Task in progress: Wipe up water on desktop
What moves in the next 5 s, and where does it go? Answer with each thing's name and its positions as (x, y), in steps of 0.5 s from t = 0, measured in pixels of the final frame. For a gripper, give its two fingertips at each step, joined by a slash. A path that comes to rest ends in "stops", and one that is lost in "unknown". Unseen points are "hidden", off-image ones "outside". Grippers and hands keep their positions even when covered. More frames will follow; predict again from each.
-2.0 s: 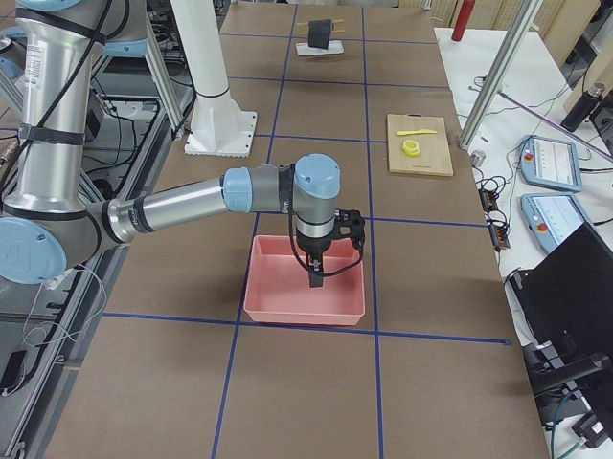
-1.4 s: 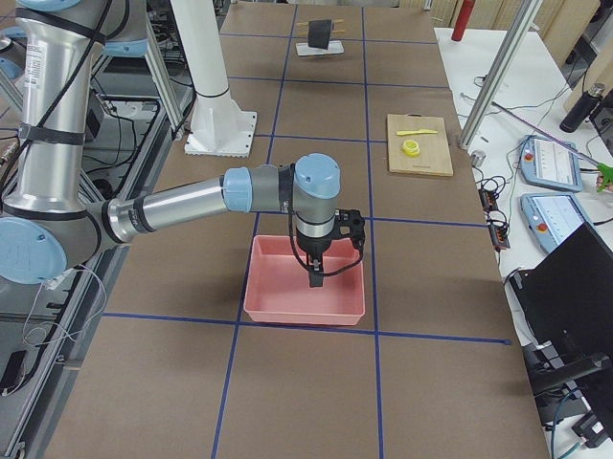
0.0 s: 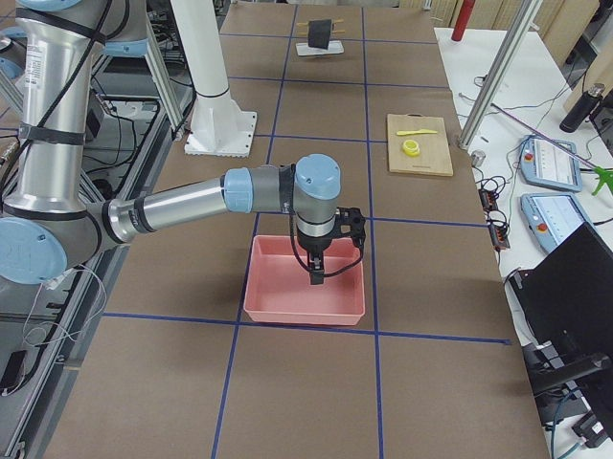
robot's left gripper: outside outside/(335, 0) (336, 5)/(335, 13) (332, 14)/(332, 22) (329, 20)/(330, 27) (327, 22)/(328, 27) stops

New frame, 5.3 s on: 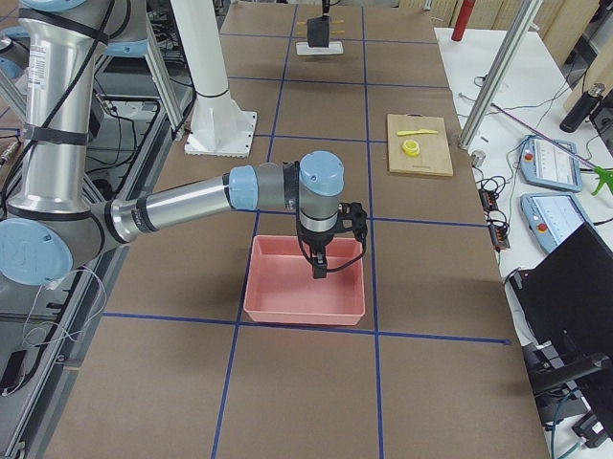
dark gray cloth: (318, 32) (324, 32) hidden hidden hidden hidden (325, 101) (324, 100) (324, 97) (317, 108) (305, 127)
robot's left gripper: (325, 22)/(325, 23) (330, 21)/(330, 21) (336, 31)/(336, 31) (340, 56)/(340, 56) (337, 76)/(338, 77) (331, 87)/(332, 87) (331, 87)/(332, 88) (329, 84)/(330, 85) (329, 83)/(329, 83) (328, 80)/(331, 81) (331, 58)/(345, 58)
robot's right gripper: (313, 244)/(318, 274) (318, 230)/(326, 260) (323, 198)/(330, 228) (340, 141)/(345, 167) (330, 99)/(332, 120) (317, 83)/(322, 102) (312, 83)/(317, 100) (314, 86)/(317, 97) (316, 90)/(317, 93) (316, 88)/(316, 89) (304, 103)/(304, 104)

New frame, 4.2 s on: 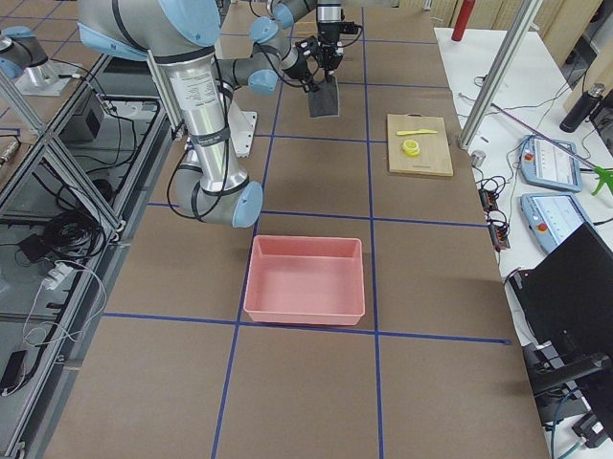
dark gray cloth: (324, 97) (312, 116) (300, 135) (297, 145) (298, 153) (298, 160) (301, 158) (301, 154) (301, 150) (300, 146) (302, 167)
robot's left gripper: (328, 83)/(329, 83) (327, 73)/(335, 73) (335, 52)/(349, 52) (341, 49)/(354, 49) (344, 47)/(357, 48) (354, 29)/(364, 30) (360, 3)/(367, 4) outside outside outside outside
robot's right gripper: (316, 90)/(317, 91) (314, 90)/(314, 91) (297, 119)/(297, 120) (286, 166)/(286, 167) (294, 195)/(294, 196) (298, 154)/(297, 155) (301, 140)/(301, 141) (299, 182)/(299, 183) (299, 178)/(299, 178) (299, 138)/(299, 139) (303, 150)/(303, 151)

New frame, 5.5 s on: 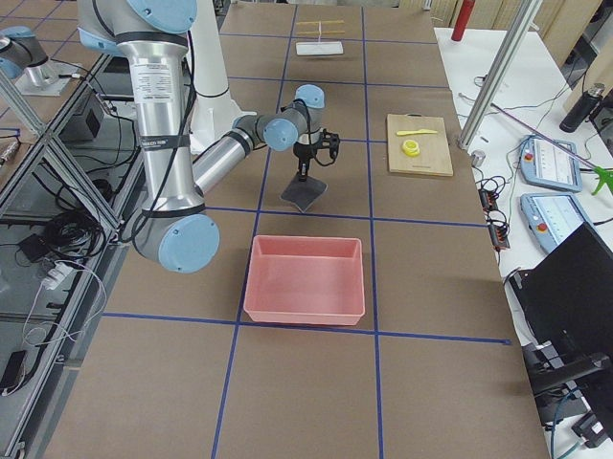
dark gray cloth: (304, 193) (303, 226) (302, 259) (302, 286) stops
robot's right gripper: (303, 180)/(302, 181) (303, 197)/(303, 198) (300, 238)/(300, 240) (303, 238)/(307, 258) (310, 231)/(312, 259) (319, 250)/(319, 281) (325, 269)/(326, 302) (328, 270)/(330, 303) (324, 274)/(329, 306) stops

